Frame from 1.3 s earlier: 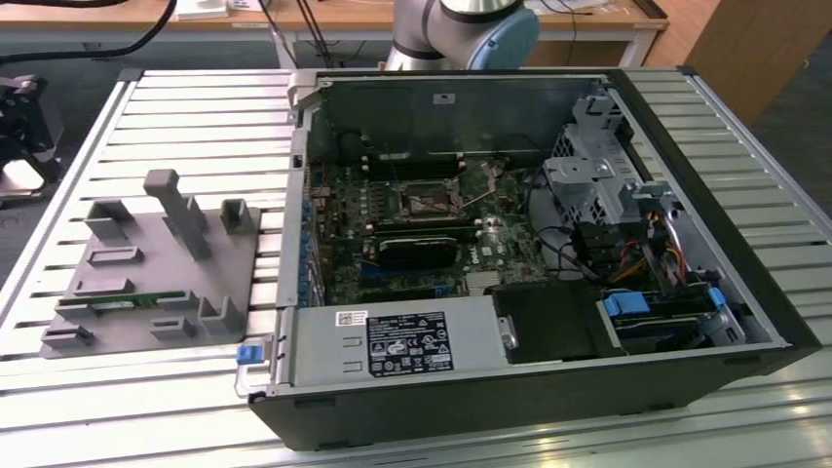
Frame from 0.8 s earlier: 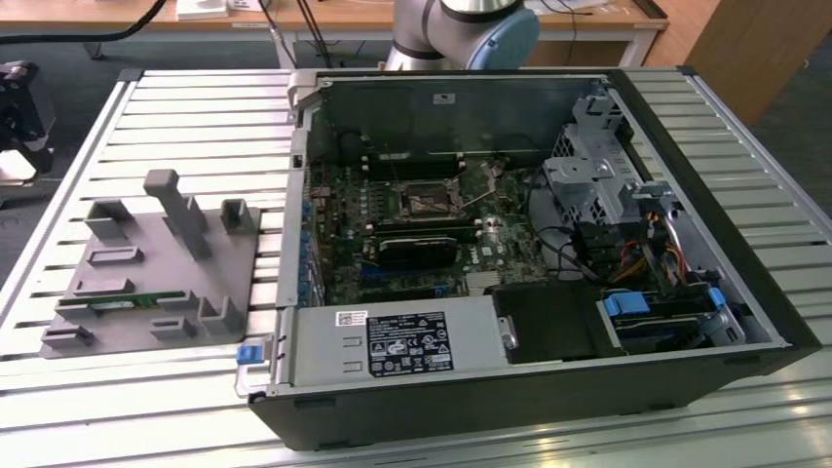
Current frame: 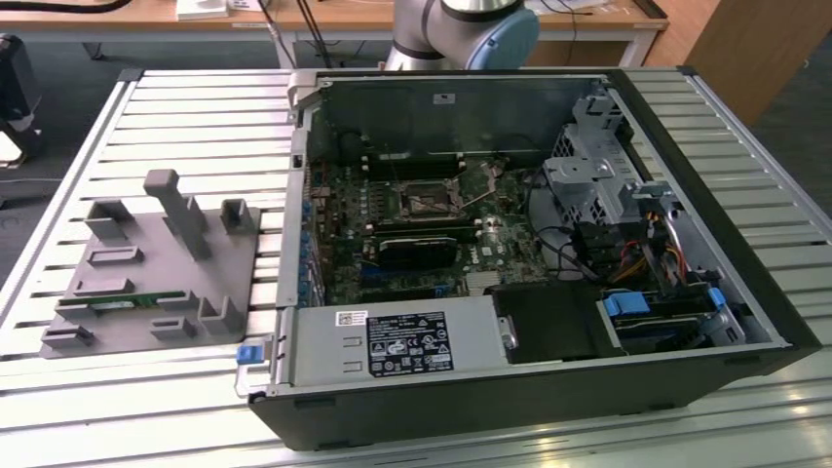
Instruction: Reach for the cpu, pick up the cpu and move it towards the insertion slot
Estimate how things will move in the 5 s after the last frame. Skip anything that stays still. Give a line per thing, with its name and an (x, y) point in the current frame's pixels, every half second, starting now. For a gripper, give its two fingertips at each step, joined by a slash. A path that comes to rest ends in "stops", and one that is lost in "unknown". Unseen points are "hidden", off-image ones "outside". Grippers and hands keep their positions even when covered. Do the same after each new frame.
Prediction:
silver square cpu: (0, 149) hidden hidden hidden hidden hidden hidden hidden (42, 107) (55, 106) (67, 105)
black two-finger gripper: (0, 153)/(29, 148) (0, 145)/(22, 140) (0, 136)/(15, 131) (0, 127)/(8, 122) (0, 119)/(1, 114) (3, 115)/(16, 110) (6, 113)/(36, 108) (9, 111)/(56, 105) (12, 108)/(77, 103) (27, 107)/(92, 103) (40, 107)/(104, 103)

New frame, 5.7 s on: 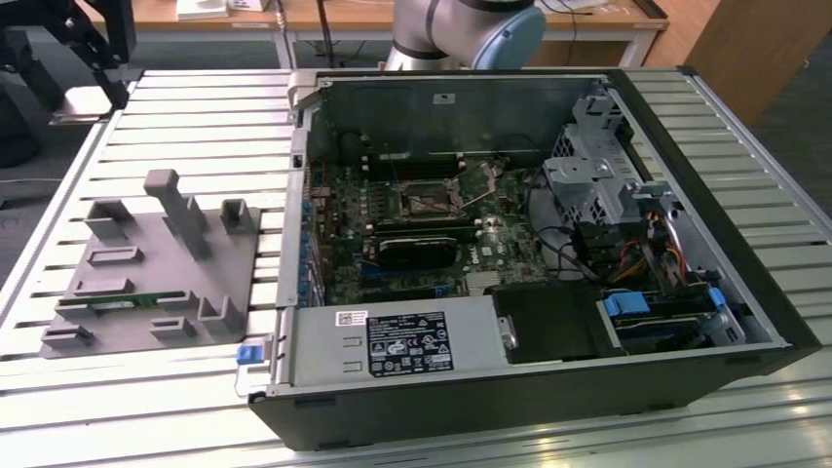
silver square cpu: (83, 104) (96, 103) (109, 103) (121, 102) (134, 102) (145, 100) (160, 100) (173, 99) (186, 98) (200, 97) (213, 95)
black two-finger gripper: (55, 107)/(120, 103) (67, 106)/(132, 102) (80, 105)/(144, 102) (93, 105)/(156, 102) (105, 104)/(168, 101) (116, 104)/(177, 101) (131, 103)/(193, 100) (144, 103)/(206, 99) (157, 102)/(218, 98) (171, 100)/(231, 97) (184, 98)/(244, 95)

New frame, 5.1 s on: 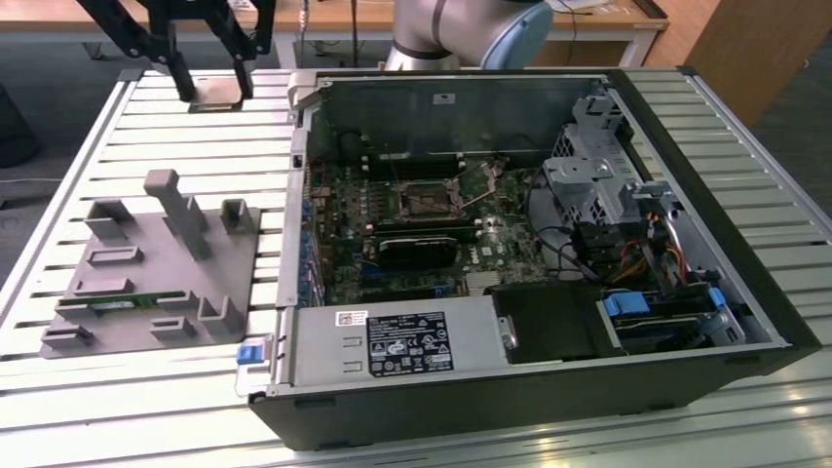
silver square cpu: (216, 95) (232, 92) (249, 89) (265, 86) (283, 84) (300, 82) (318, 80) (335, 78) (351, 76) (366, 75) (380, 73)
black two-finger gripper: (187, 97)/(247, 95) (204, 94)/(263, 92) (221, 91)/(279, 89) (238, 87)/(295, 86) (255, 86)/(312, 84) (273, 84)/(328, 82) (290, 82)/(345, 81) (307, 81)/(362, 79) (324, 79)/(378, 78) (338, 78)/(392, 75) (353, 76)/(406, 73)

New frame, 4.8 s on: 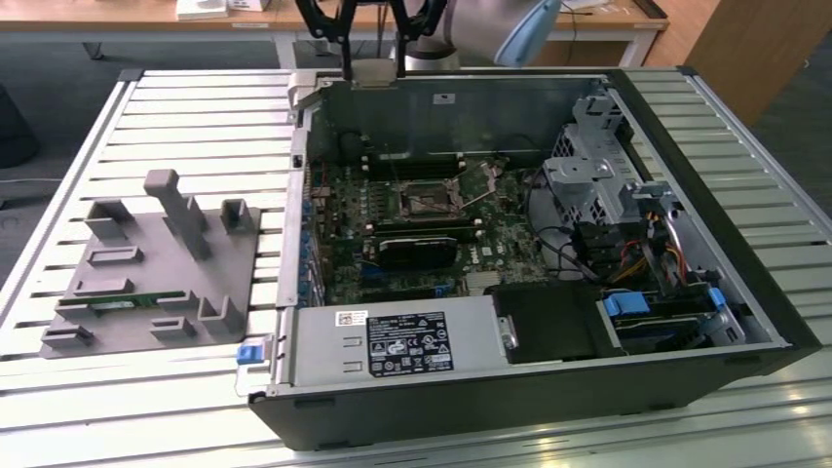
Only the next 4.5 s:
silver square cpu: (374, 74) (387, 72) (399, 70) (409, 65) (419, 60) (426, 57) (432, 53) (436, 50) (443, 48) (452, 47)
black two-finger gripper: (347, 77)/(400, 74) (361, 75)/(413, 72) (373, 72)/(425, 70) (383, 68)/(435, 66) (394, 63)/(445, 61) (401, 59)/(452, 58) (407, 56)/(458, 55) (412, 53)/(462, 52) (421, 52)/(469, 50) (430, 51)/(478, 49)

